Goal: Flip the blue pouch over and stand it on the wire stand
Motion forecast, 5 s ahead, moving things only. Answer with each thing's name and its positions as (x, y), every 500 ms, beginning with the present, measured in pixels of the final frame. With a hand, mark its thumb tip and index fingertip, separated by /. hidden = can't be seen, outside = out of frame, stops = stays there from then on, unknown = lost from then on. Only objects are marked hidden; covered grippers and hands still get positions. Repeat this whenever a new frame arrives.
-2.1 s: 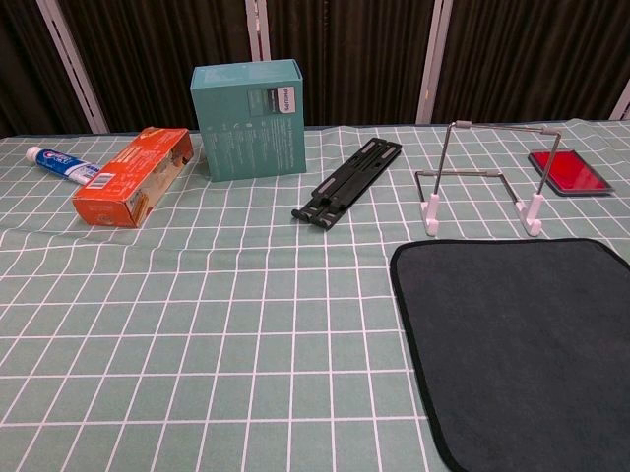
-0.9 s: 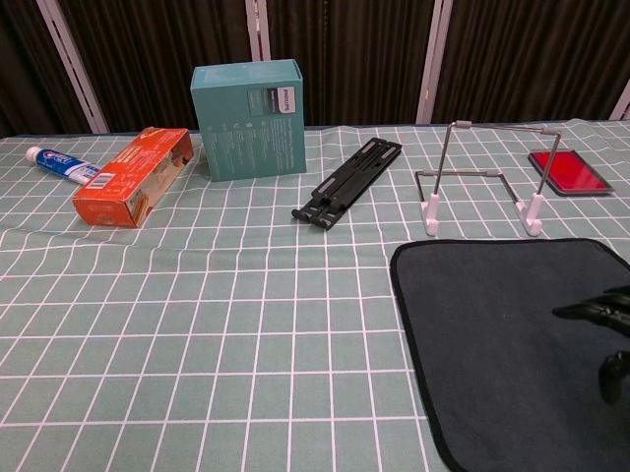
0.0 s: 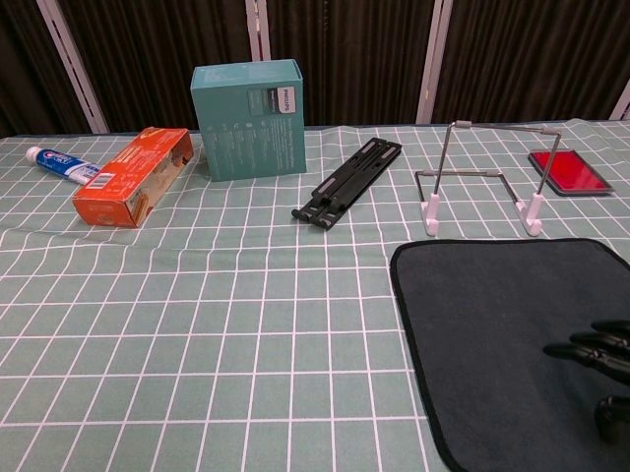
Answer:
blue and dark grey cloth pouch: (539, 354) (539, 354) (539, 353) (536, 348) (531, 332) (524, 308) (519, 296) (518, 287) stops
five-fingered robot hand: (628, 470)/(606, 438) (628, 470)/(604, 435) (628, 459)/(606, 430) (618, 429)/(596, 412) (585, 365)/(566, 352) (557, 298)/(542, 285) (541, 264)/(526, 250) (534, 247)/(520, 232) (529, 237)/(514, 223) (530, 241)/(517, 213) (535, 253)/(525, 201)

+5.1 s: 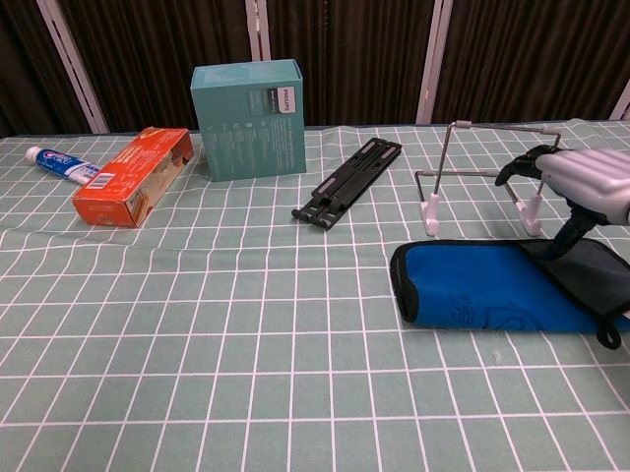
five-fingered robot hand: (535, 256)/(527, 199) (576, 258)/(535, 199) (609, 308)/(576, 271) (612, 324)/(578, 294) (619, 324)/(590, 297) (621, 318)/(596, 296) (612, 308)/(592, 293) (608, 287)/(593, 275) (599, 251)/(588, 239) (602, 229)/(593, 217) (610, 226)/(599, 202)

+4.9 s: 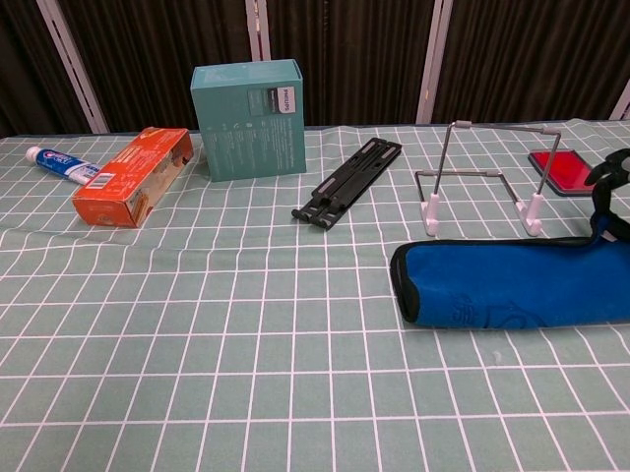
five-fingered robot hand: (610, 226)/(600, 214) (609, 227)/(596, 150) (579, 236)/(558, 149) (521, 255)/(454, 185) (471, 272)/(395, 218) (450, 302)/(373, 263) (445, 302)/(378, 272) (445, 301)/(388, 276) (447, 300)/(395, 278) (447, 299)/(400, 282) (450, 297)/(410, 281)

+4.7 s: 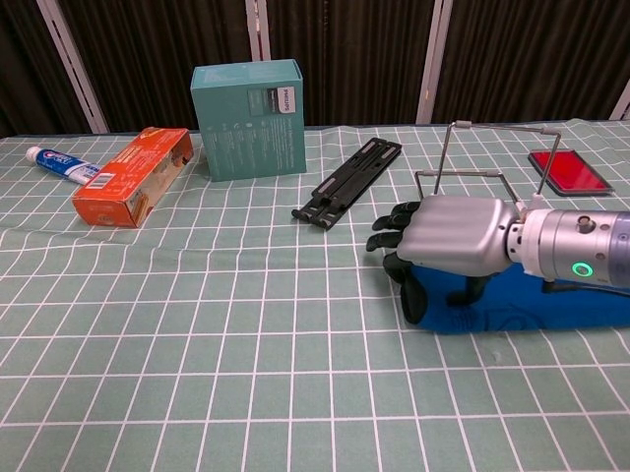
blue and dark grey cloth pouch: (528, 284) (530, 284) (530, 284) (532, 283) (528, 268) (489, 206) (484, 133) (486, 93) (498, 96) (524, 88) (545, 123)
five-fingered robot hand: (448, 299)/(402, 282) (452, 295)/(416, 280) (448, 290)/(425, 281) (453, 284)/(434, 277) (469, 234)/(448, 220) (489, 120)/(472, 91) (508, 48)/(497, 34) (518, 9)/(512, 0) (521, 11)/(517, 0) (561, 2)/(554, 0) (570, 39)/(561, 12)

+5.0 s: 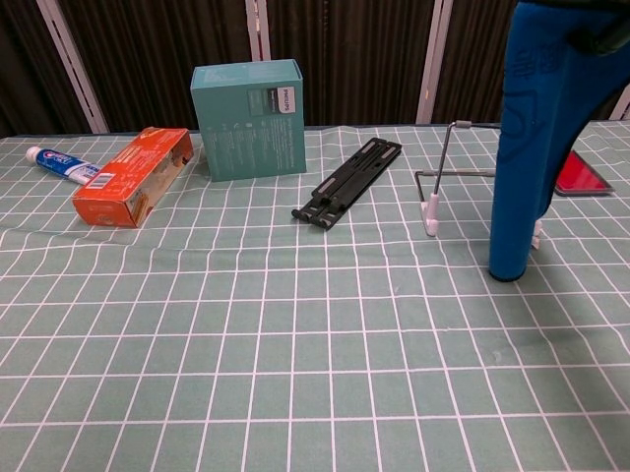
blue and dark grey cloth pouch: (545, 123) (514, 121) (499, 121) (485, 124) (478, 129) (482, 120) (486, 122) (486, 128) (486, 155) (484, 171) (482, 171)
five-fingered robot hand: (570, 39)/(561, 12) (529, 37)/(526, 12) (504, 36)/(504, 15) (481, 38)/(484, 20) (471, 48)/(474, 28) (481, 40)/(485, 21) (495, 46)/(497, 26) (501, 59)/(504, 38) (498, 64)/(494, 22) (507, 53)/(503, 3) outside

